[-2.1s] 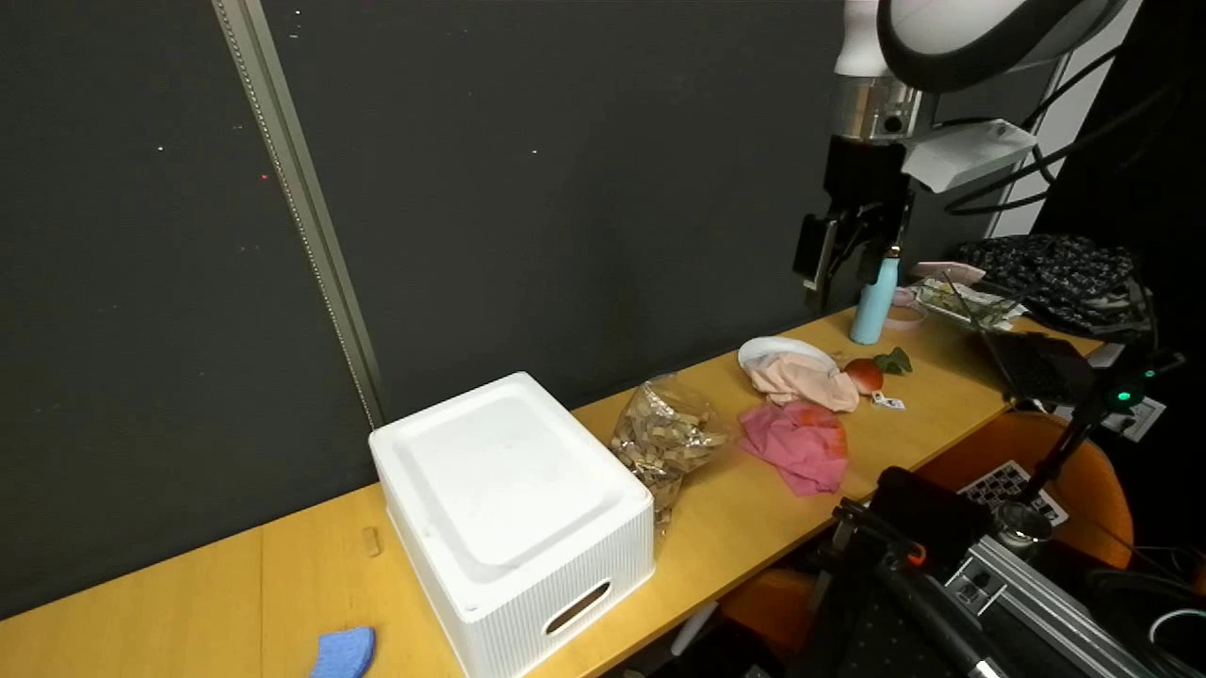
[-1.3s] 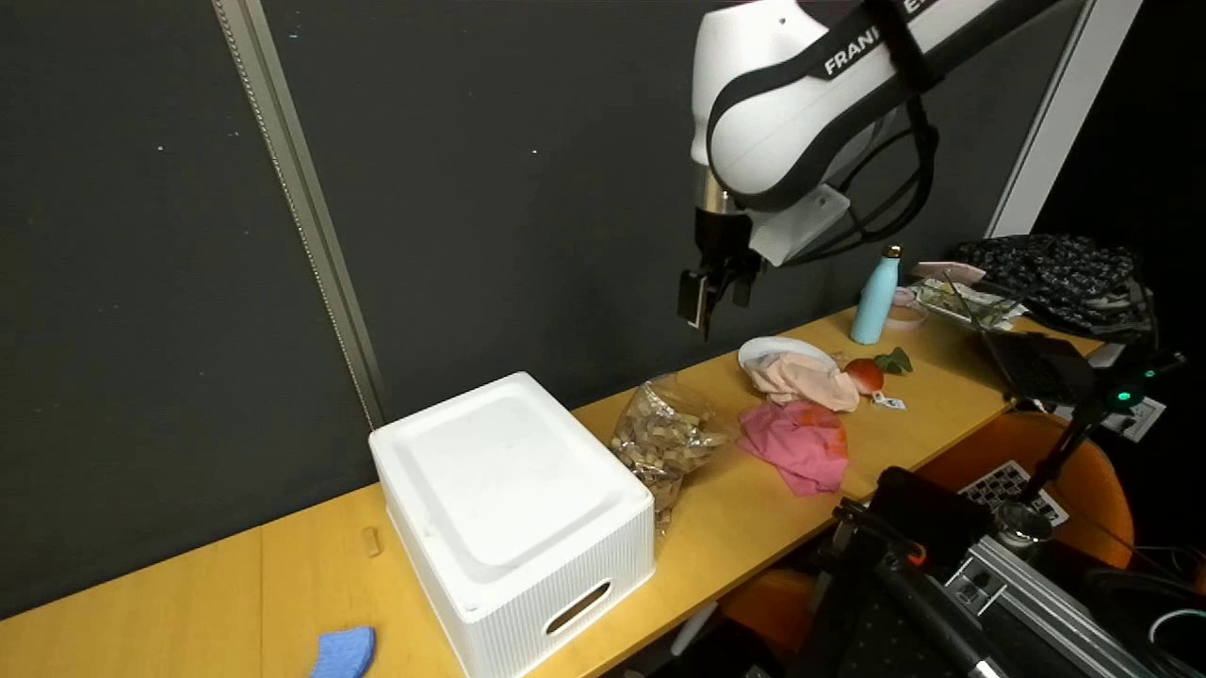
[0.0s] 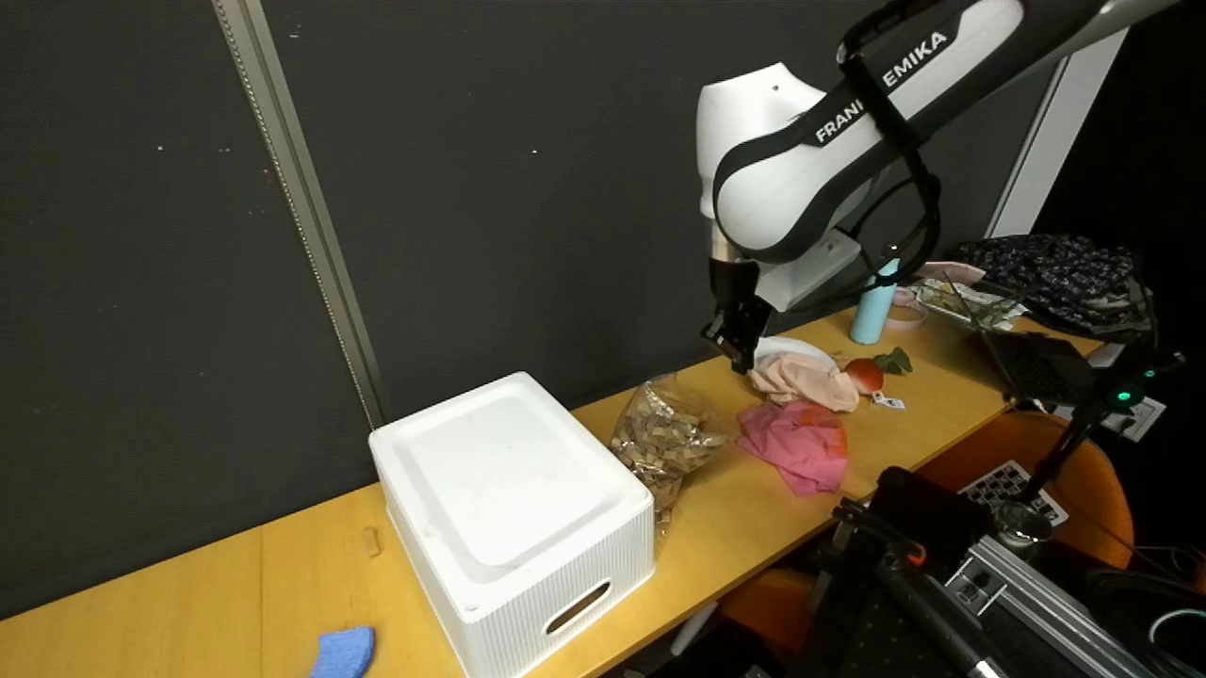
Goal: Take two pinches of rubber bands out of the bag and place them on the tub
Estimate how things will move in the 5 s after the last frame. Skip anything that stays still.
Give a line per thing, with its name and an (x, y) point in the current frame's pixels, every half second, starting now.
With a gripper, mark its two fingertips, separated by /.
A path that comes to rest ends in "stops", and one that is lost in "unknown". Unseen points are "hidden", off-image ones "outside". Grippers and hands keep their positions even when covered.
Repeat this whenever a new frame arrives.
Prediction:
gripper: (747, 370)/(740, 376) (741, 392)/(740, 393) (723, 408)/(722, 408) (711, 413)/(711, 414) (683, 419)/(683, 419) (674, 423)/(673, 423) (669, 421)/(653, 439) (674, 425)/(643, 457) (672, 432)/(647, 457) (661, 441)/(654, 448) (667, 436)/(664, 438)

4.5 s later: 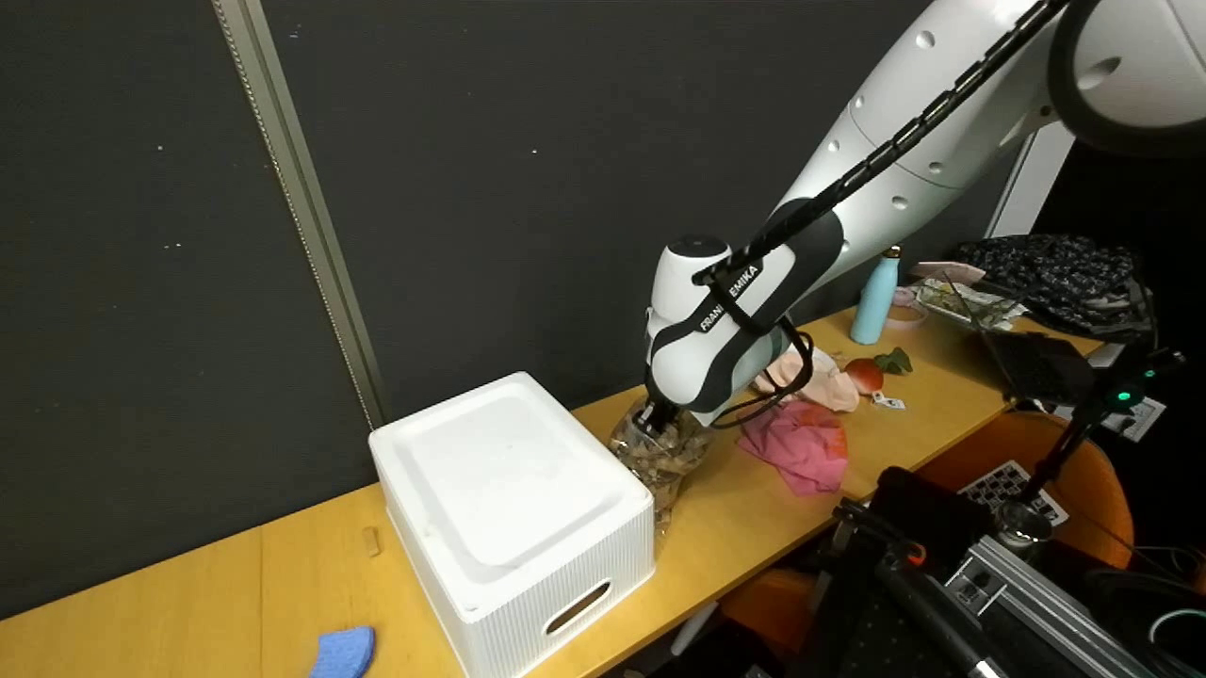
clump of tan rubber bands: (658, 444) (662, 436) (676, 416) (669, 381) (627, 357) (575, 380) (544, 411) (531, 430) stops
gripper: (660, 442)/(654, 447) (669, 434)/(666, 437) (685, 418)/(682, 420) (682, 378)/(678, 380) (628, 345)/(625, 348) (576, 377)/(573, 380) (546, 392)/(538, 401) (545, 363)/(517, 392) (581, 338)/(543, 374) (632, 338)/(605, 360) (674, 346)/(673, 348)

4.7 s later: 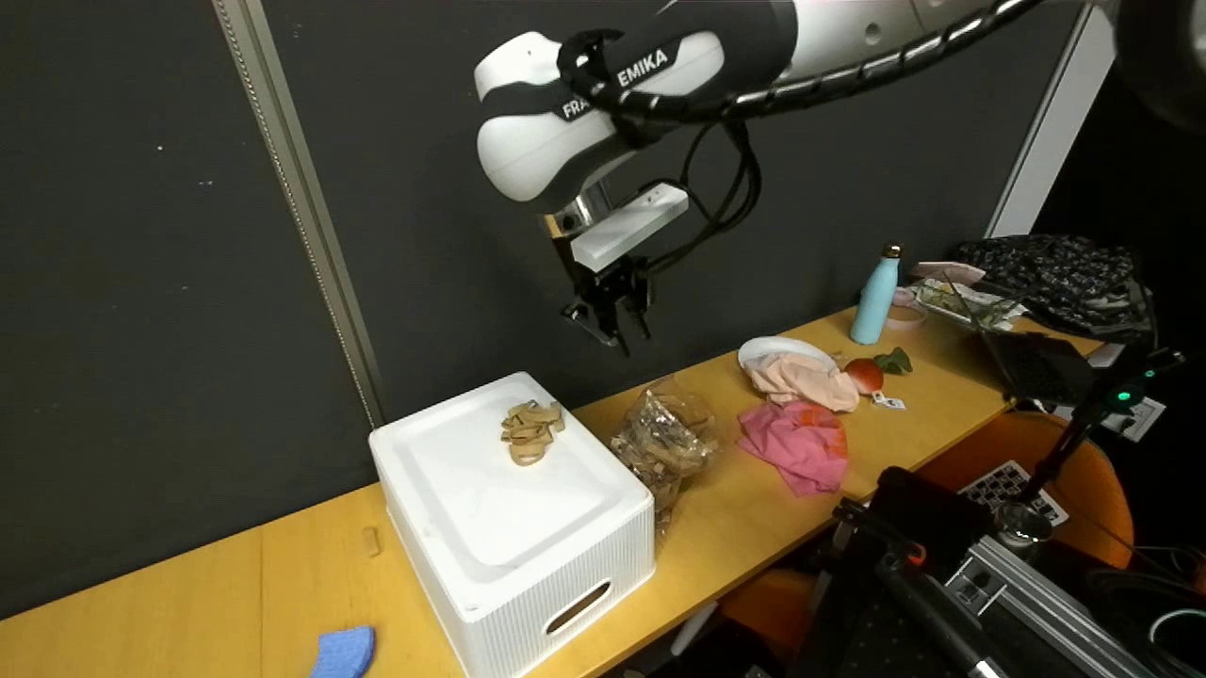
clump of tan rubber bands: (661, 460) (661, 460) (661, 460) (661, 460) (661, 460) (661, 460) (663, 463) (665, 463) (665, 463) (669, 446) (675, 412)
gripper: (647, 340)/(628, 356) (691, 351)/(690, 352) (731, 384)/(730, 384) (696, 397)/(696, 398) (666, 419)/(666, 420) (666, 427)/(653, 444) (687, 429)/(661, 462) (682, 444)/(666, 466) (672, 456)/(670, 459) (676, 439)/(674, 441) (680, 403)/(677, 405)

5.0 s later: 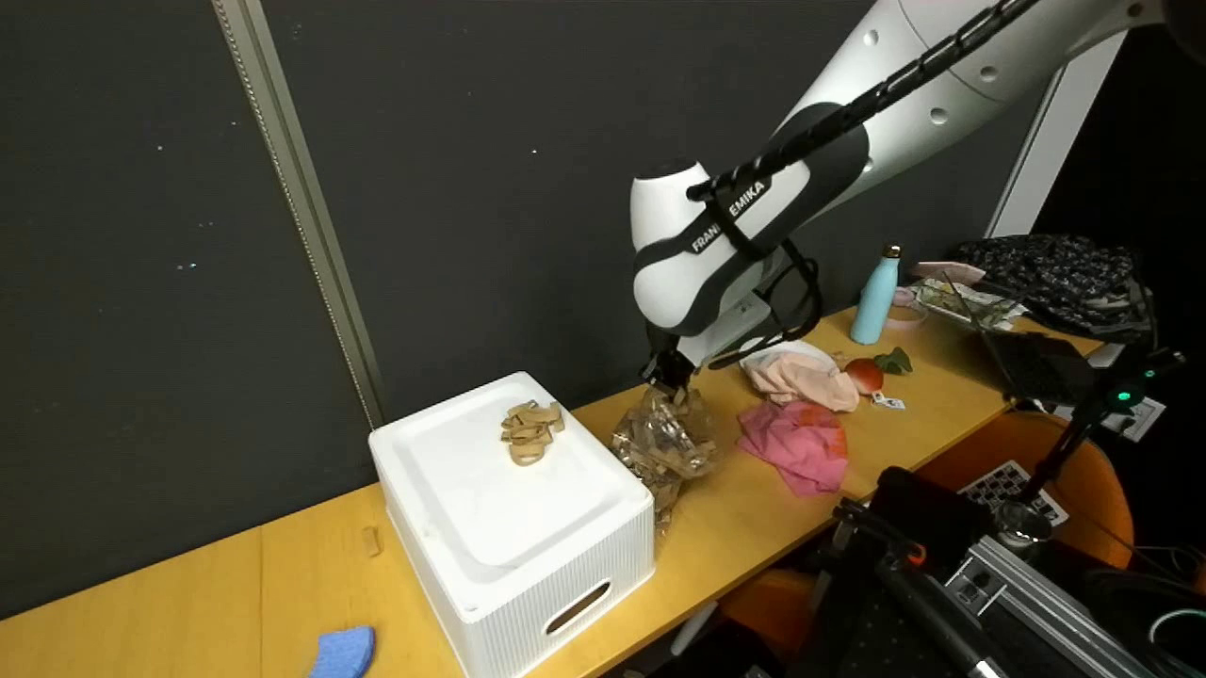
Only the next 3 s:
clump of tan rubber bands: (675, 412) (636, 381) (599, 404) (562, 432) (560, 461) stops
gripper: (680, 403)/(677, 405) (632, 372)/(629, 375) (587, 402)/(584, 404) (566, 432)/(563, 436) (555, 427)/(534, 451) (555, 401)/(519, 442) (561, 390)/(526, 431)

